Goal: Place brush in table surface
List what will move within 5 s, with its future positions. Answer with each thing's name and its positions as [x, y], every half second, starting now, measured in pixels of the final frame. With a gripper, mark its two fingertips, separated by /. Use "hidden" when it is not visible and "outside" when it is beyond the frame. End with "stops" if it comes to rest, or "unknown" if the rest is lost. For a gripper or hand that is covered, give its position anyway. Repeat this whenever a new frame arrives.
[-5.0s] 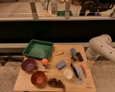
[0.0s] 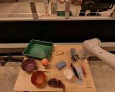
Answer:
robot's right gripper: [78, 65]/[75, 53] [78, 65]/[75, 53] [77, 66]/[75, 54] [77, 66]/[74, 55] [76, 67]/[73, 56] [76, 67]/[73, 55] [75, 67]/[73, 56] [75, 68]/[73, 57] [75, 68]/[73, 57] stops

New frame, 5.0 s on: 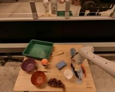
robot's right gripper: [76, 69]/[73, 58] [76, 69]/[73, 58] [76, 69]/[73, 59] [76, 70]/[73, 59] [76, 70]/[73, 59] [76, 70]/[73, 59] [76, 70]/[73, 59] [77, 70]/[73, 59] [77, 70]/[73, 59] [77, 70]/[73, 59] [77, 68]/[70, 59]

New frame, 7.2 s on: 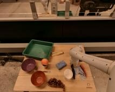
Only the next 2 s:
black-handled brush: [73, 68] [74, 67] [75, 65] [75, 63] [76, 61]
robot's right gripper: [73, 65]/[72, 65] [74, 64]/[73, 63] [74, 61]/[74, 60] [74, 58]/[74, 58] [76, 57]/[75, 57]

